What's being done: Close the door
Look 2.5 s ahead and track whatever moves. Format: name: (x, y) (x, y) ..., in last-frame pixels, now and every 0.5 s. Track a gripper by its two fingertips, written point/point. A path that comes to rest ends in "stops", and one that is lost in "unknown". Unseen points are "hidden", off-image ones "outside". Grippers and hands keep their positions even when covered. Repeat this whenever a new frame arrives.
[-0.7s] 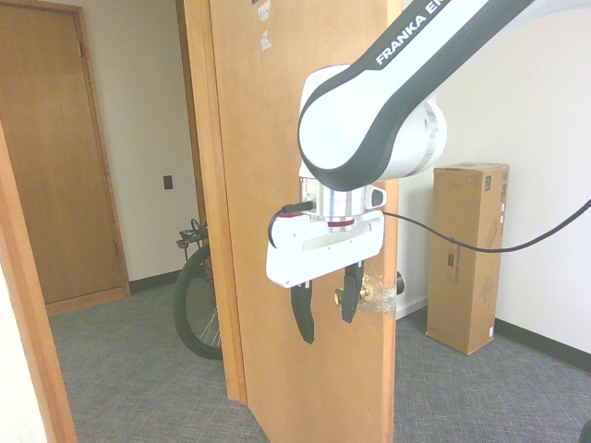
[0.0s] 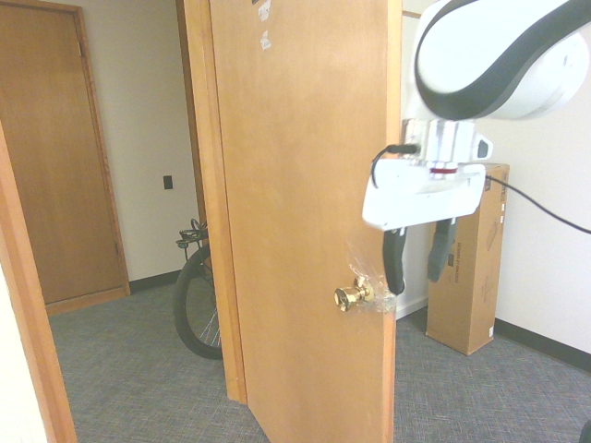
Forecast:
wooden door with brass knob: (310, 216) (310, 216) (310, 216) (286, 215) (244, 214) (203, 213)
robot gripper: (398, 294)/(433, 281) (423, 276)/(461, 271) (449, 258)/(488, 260) (402, 247)/(442, 253) (306, 240)/(346, 248) (210, 233)/(250, 244)

